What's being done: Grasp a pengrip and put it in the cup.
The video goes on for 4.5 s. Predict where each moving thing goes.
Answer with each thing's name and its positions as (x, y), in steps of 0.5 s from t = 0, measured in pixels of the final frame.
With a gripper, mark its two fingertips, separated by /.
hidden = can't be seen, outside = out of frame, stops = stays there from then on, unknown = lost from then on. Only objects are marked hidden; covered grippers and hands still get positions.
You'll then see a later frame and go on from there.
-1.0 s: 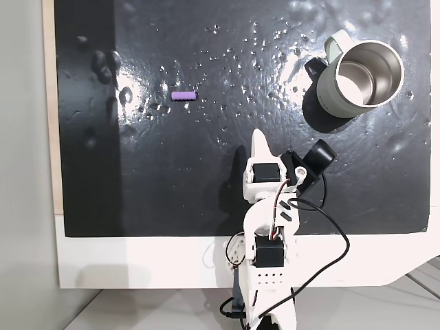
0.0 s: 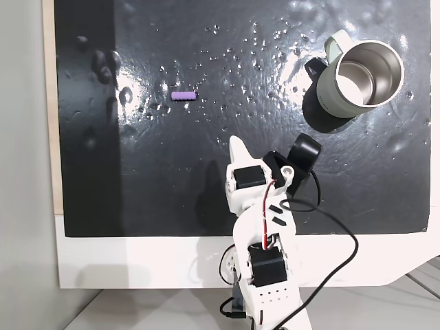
purple pen grip: (184, 96) hidden hidden hidden hidden hidden hidden hidden hidden (349, 93)
gripper: (238, 138)/(238, 138) (195, 125)/(198, 97) (177, 107)/(181, 70) (175, 110)/(177, 76) (182, 115)/(184, 90) (182, 113)/(182, 110) (172, 101)/(172, 100) (188, 86)/(188, 84) (290, 93)/(291, 92) (375, 83)/(376, 81)

